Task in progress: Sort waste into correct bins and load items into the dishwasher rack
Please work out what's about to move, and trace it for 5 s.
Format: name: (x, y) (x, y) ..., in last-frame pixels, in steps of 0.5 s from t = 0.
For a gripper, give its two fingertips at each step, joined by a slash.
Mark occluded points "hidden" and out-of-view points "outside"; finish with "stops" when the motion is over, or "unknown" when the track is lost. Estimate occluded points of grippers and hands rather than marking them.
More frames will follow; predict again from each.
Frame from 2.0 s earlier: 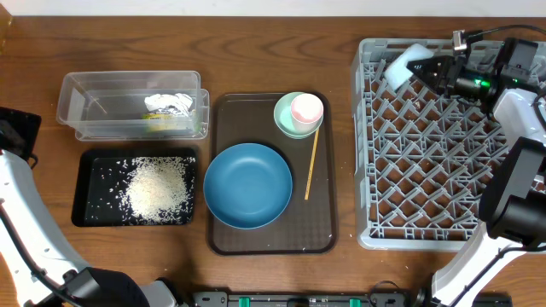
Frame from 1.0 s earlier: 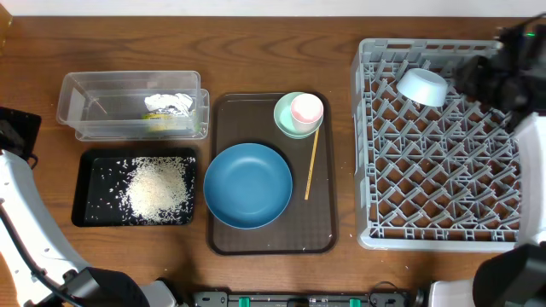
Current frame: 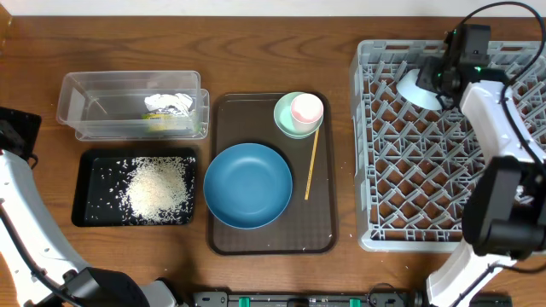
large dark blue plate: (247, 186) (247, 186) (247, 186) (247, 186) (247, 186) (247, 186) (247, 188) (260, 175) (376, 107) (492, 39) (491, 48)
robot's right gripper: (425, 76)/(436, 80) (433, 63)/(455, 72) (331, 89)/(355, 98) (241, 161)/(278, 143) (213, 228)/(234, 208) (217, 228)/(231, 214) (220, 225)/(223, 222) (218, 201)/(218, 201) (356, 71)/(356, 71) (476, 30)/(476, 30) (494, 41)/(494, 41)

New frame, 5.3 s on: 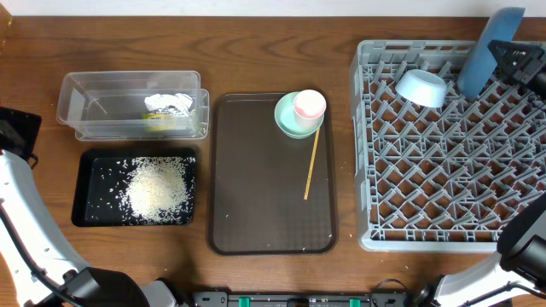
large dark blue plate: (490, 53) (486, 57) (508, 66) (508, 67) (479, 49) (482, 56) (491, 68) (496, 90) (498, 100) (498, 107) (497, 109)
robot's right gripper: (492, 43)/(492, 43) (491, 45)/(491, 45) (516, 53)/(516, 53) (518, 51)/(518, 51) (488, 33)/(488, 33) (494, 42)/(494, 42) (513, 46)/(512, 47) (532, 72)/(531, 77) (542, 93)/(544, 107) outside (443, 48)/(480, 64)

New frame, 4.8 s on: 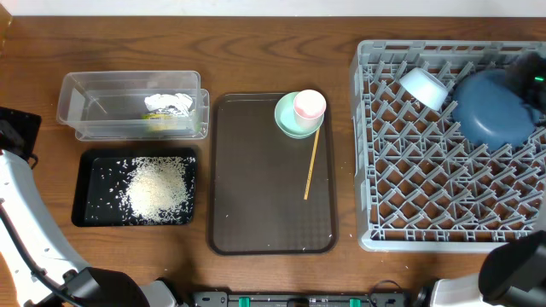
pink cup: (309, 108) (309, 108) (309, 108) (309, 108) (309, 108) hidden hidden hidden hidden (449, 104) (433, 117)
robot's right gripper: (502, 67)/(515, 77) (452, 45)/(463, 50) (439, 79)/(439, 79) (423, 76)/(424, 76) (335, 54)/(367, 60) (272, 104)/(300, 99) (286, 109)/(302, 106) (292, 111)/(298, 110) (297, 95)/(297, 95) (423, 86)/(423, 86) (439, 109)/(439, 109)

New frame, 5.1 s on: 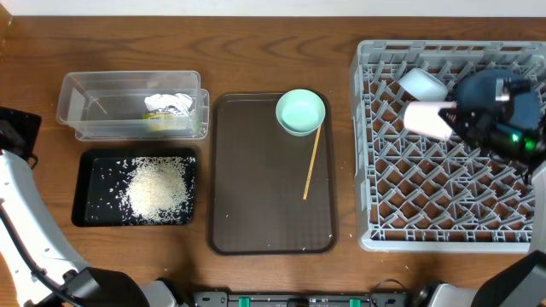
pink cup: (429, 119) (424, 134) (423, 130) (420, 130) (425, 130) hidden hidden hidden hidden (433, 153) (433, 153)
robot's right gripper: (439, 113)/(439, 113) (437, 130)/(437, 130) (437, 125)/(437, 125) (434, 127)/(434, 127) (442, 134)/(443, 140) (455, 138)/(461, 149) (405, 127)/(413, 131) (315, 111)/(347, 110) (268, 113)/(298, 104) (278, 119)/(283, 117) (275, 122)/(280, 120)

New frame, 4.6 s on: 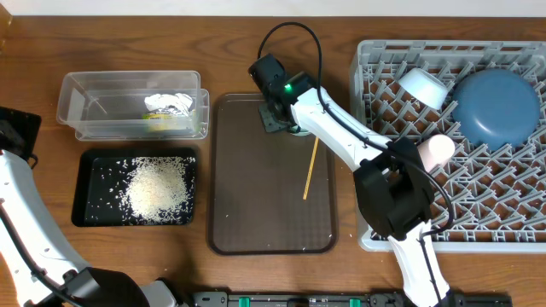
mint green bowl: (300, 113) (300, 113) (311, 114) (363, 114) (415, 115) (476, 132) (489, 144) (489, 147) (490, 158) (491, 168) (494, 174)
robot's right gripper: (278, 120)/(284, 118) (275, 122)/(280, 121) (277, 127)/(279, 126) (281, 120)/(281, 120) (398, 108)/(398, 108) (465, 122)/(465, 122) (496, 135)/(496, 135) (490, 141)/(490, 141) (485, 149)/(485, 150) (491, 168)/(493, 174) (503, 162)/(511, 177)

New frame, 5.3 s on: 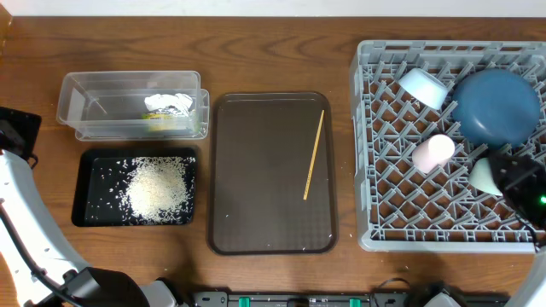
wooden chopstick: (314, 155) (314, 155) (314, 155) (314, 155) (314, 155) (314, 155) (315, 148) (361, 79) (371, 93) (372, 105) (373, 117)
robot's right gripper: (486, 154)/(492, 164) (356, 130)/(386, 131) (285, 134)/(326, 129) (287, 139)/(326, 141) (288, 161)/(317, 165) (302, 168)/(316, 171) (312, 163)/(312, 163) (359, 105)/(359, 105) (373, 112)/(373, 112) (362, 118)/(393, 116) (358, 133)/(390, 133)

